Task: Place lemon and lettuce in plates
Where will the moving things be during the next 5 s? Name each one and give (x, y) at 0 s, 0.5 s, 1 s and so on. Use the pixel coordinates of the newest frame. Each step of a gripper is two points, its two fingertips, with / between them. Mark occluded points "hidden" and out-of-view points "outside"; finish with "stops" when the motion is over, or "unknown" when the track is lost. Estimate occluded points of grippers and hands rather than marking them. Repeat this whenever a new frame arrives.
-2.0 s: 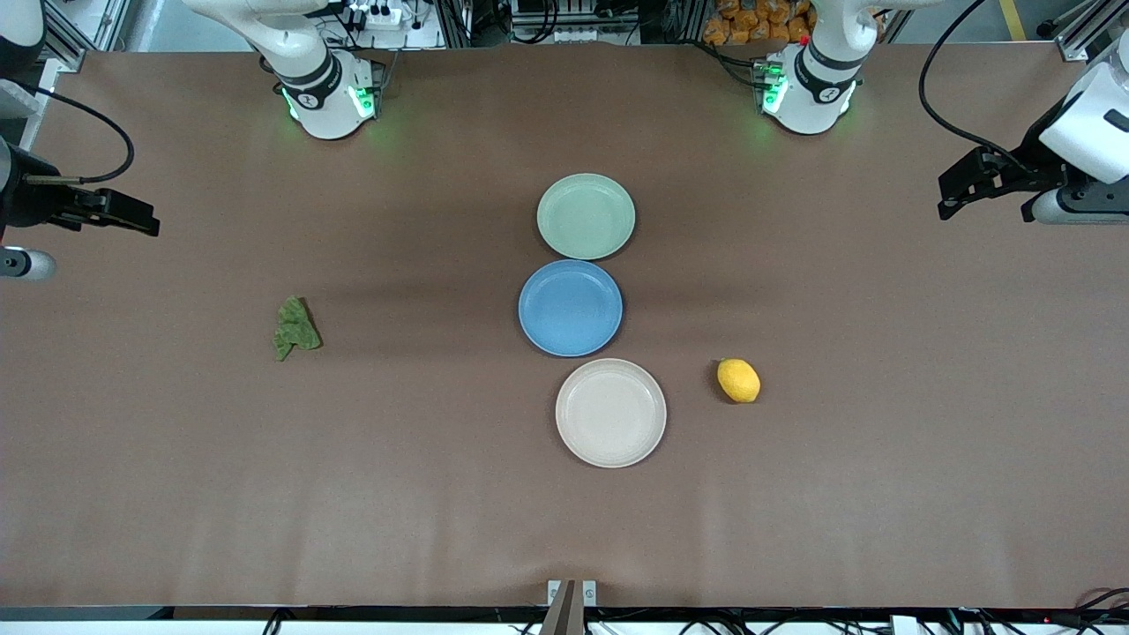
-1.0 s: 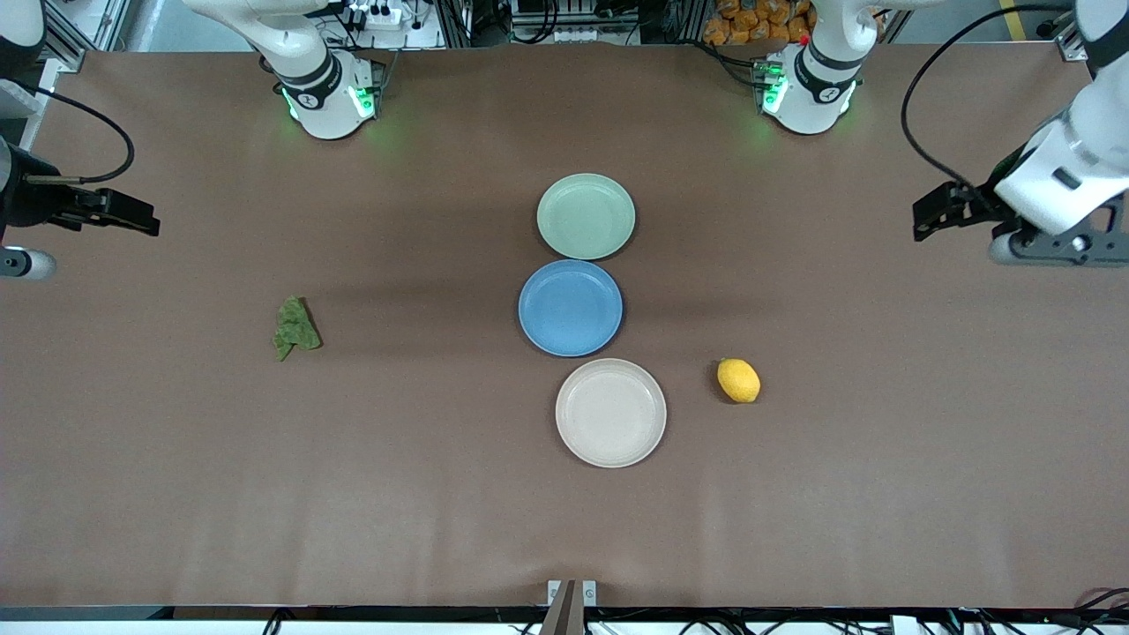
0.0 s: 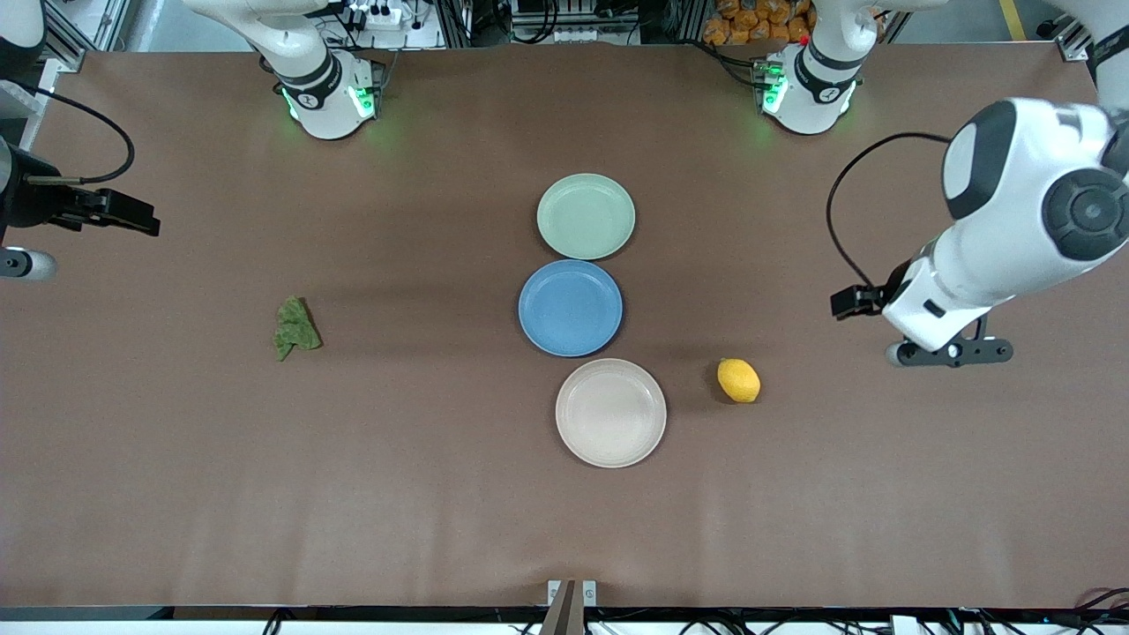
robot's left gripper: (839, 316)/(900, 313) (787, 354)/(841, 345) (774, 359)/(827, 351) (770, 363)/(822, 354) (761, 369)/(813, 360) (757, 373)/(808, 363) (751, 373)/(801, 362) stops
robot's right gripper: (85, 224)/(156, 229) (85, 224)/(156, 228) (94, 233)/(164, 236) (150, 278)/(211, 277) (188, 314)/(242, 312) (223, 337)/(272, 335) (241, 344)/(287, 343) (258, 342)/(302, 341) (266, 341)/(303, 340) (284, 342)/(297, 342) (294, 341)/(297, 341)

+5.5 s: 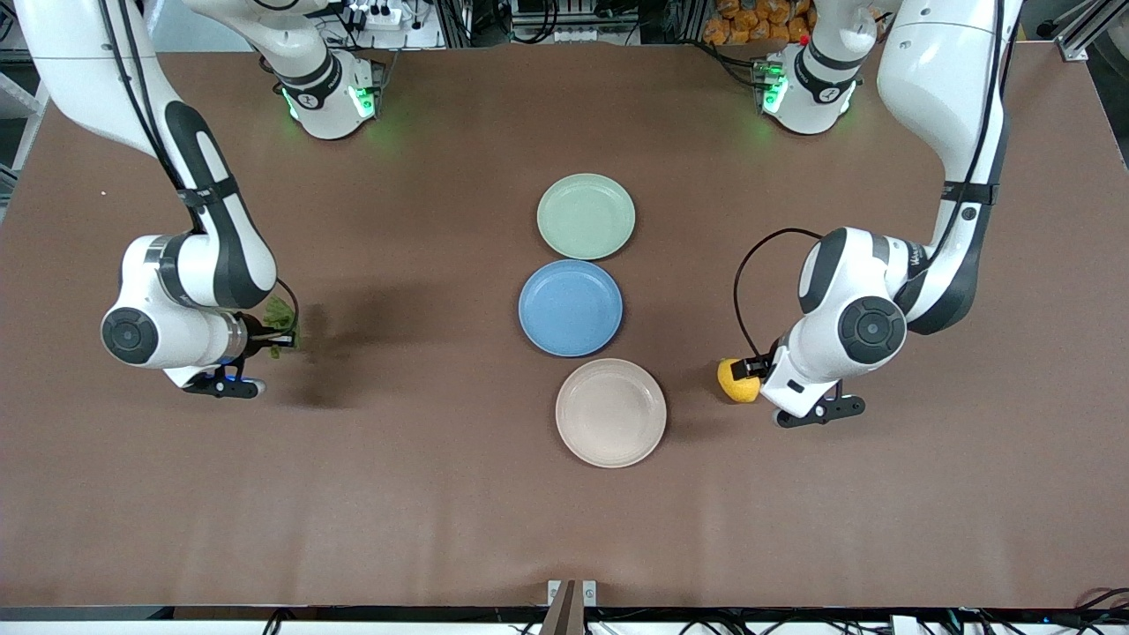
yellow lemon: (739, 379) (739, 379) (739, 379) (739, 379) (739, 379) (741, 384) (743, 395) (722, 403) (682, 406) (639, 406) (612, 414)
green lettuce leaf: (277, 323) (286, 317) (331, 302) (397, 270) (470, 229) (536, 209) (571, 205) (585, 202) stops
robot's left gripper: (744, 373)/(794, 363) (731, 387)/(778, 372) (721, 386)/(765, 371) (719, 384)/(763, 370) (724, 383)/(754, 372) (725, 389)/(755, 378) (727, 403)/(757, 389) (710, 411)/(739, 394) (672, 415)/(699, 397) (620, 412)/(646, 395) (604, 414)/(638, 394)
robot's right gripper: (281, 336)/(283, 337) (288, 328)/(291, 328) (335, 317)/(337, 316) (410, 280)/(412, 279) (484, 235)/(486, 235) (541, 221)/(543, 220) (563, 209)/(565, 208) (587, 207)/(589, 207) (578, 217)/(602, 210) (538, 217)/(583, 206) (468, 249)/(517, 243)

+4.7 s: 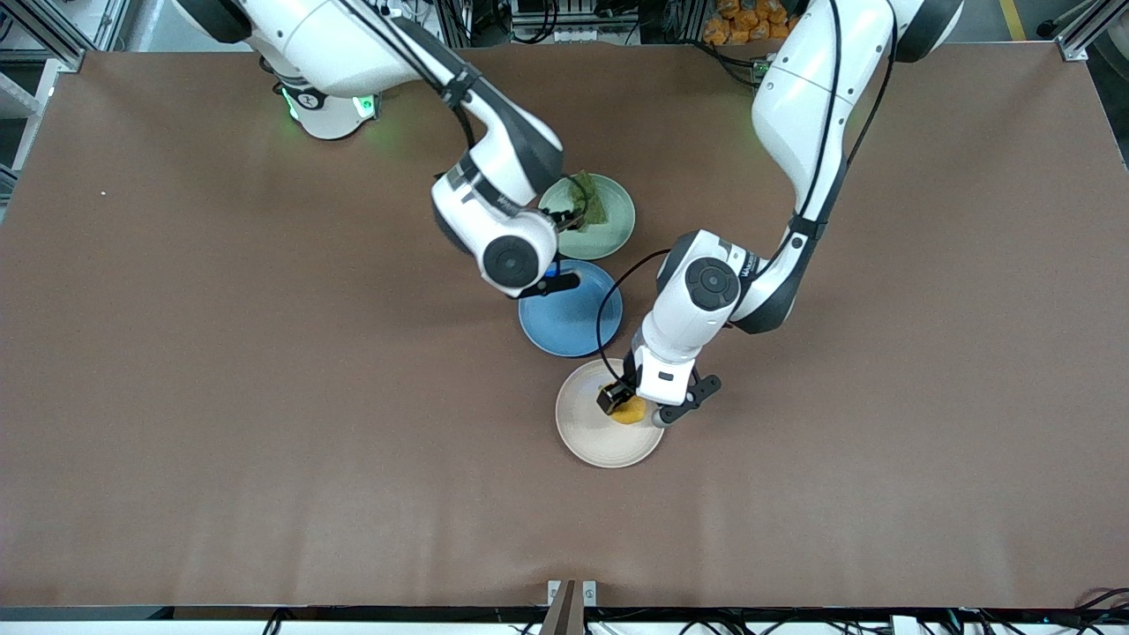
robot's left gripper: (606, 409)/(631, 393) (611, 418)/(649, 396) (675, 422)/(716, 398) (771, 437)/(814, 413) (827, 437)/(872, 415) (830, 432)/(875, 410) (853, 375)/(898, 351) (863, 328)/(910, 305) (889, 324)/(949, 316) (917, 281)/(987, 275) (931, 238)/(1006, 234)
robot's right gripper: (519, 224)/(566, 215) (433, 262)/(485, 259) (343, 293)/(400, 290) (222, 300)/(284, 293) (142, 255)/(214, 251) (70, 221)/(144, 225) (62, 228)/(132, 233) stops

